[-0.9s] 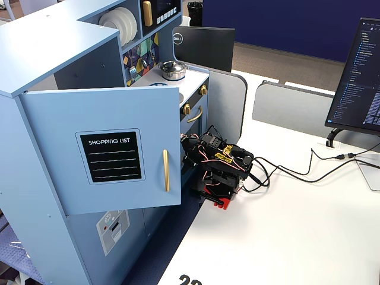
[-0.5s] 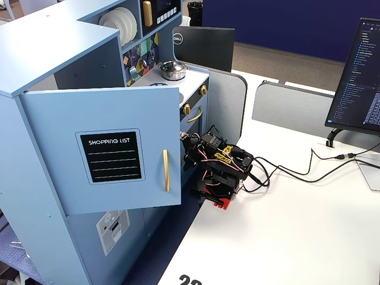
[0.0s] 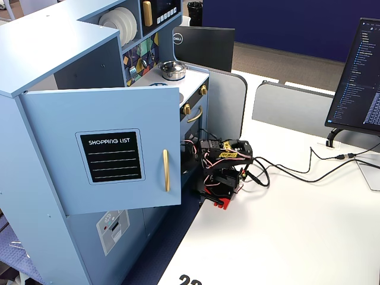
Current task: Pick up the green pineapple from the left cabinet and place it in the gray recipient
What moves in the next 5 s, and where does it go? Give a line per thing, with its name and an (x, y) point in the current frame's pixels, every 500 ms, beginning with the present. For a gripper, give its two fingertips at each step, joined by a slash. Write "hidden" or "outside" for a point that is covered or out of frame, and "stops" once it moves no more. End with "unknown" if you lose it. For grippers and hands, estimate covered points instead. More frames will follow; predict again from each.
black robot gripper: (156, 162)/(157, 167) (144, 157)/(147, 167) (131, 154)/(134, 167) (131, 150)/(133, 162) (150, 140)/(152, 150) (158, 113)/(158, 122) (146, 82)/(145, 93) (146, 99)/(145, 110) (162, 135)/(163, 140) (163, 154)/(163, 159) (161, 151)/(162, 156)

